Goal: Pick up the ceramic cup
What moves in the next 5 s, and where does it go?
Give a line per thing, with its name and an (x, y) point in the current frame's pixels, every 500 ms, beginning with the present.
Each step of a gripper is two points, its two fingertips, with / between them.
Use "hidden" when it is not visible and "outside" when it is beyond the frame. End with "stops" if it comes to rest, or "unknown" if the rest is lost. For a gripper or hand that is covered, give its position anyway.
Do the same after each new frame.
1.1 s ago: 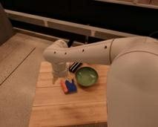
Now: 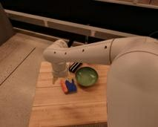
robot's right gripper: (55, 84)/(70, 82) (55, 84)/(70, 82) (55, 84)/(70, 82) (55, 75)/(70, 71) (61, 67)/(75, 63) (63, 70)/(77, 66) (77, 62)/(91, 58) (84, 52)/(98, 49) (83, 55)/(97, 52) (90, 56)/(102, 51) (90, 47)/(102, 44)

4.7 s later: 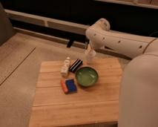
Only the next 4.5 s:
translucent white cup: (90, 56) (90, 56) (90, 56) (90, 56) (90, 56) (90, 56) (90, 56) (88, 55) (86, 52) (83, 48)
robot's right gripper: (89, 52)/(101, 48) (93, 47)/(105, 45) (95, 49)/(107, 47) (96, 49)/(108, 48) (89, 49)/(100, 47) (89, 52)/(100, 50) (89, 55)/(100, 53) (87, 60)/(96, 57) (88, 58)/(90, 57) (87, 48)/(87, 48)

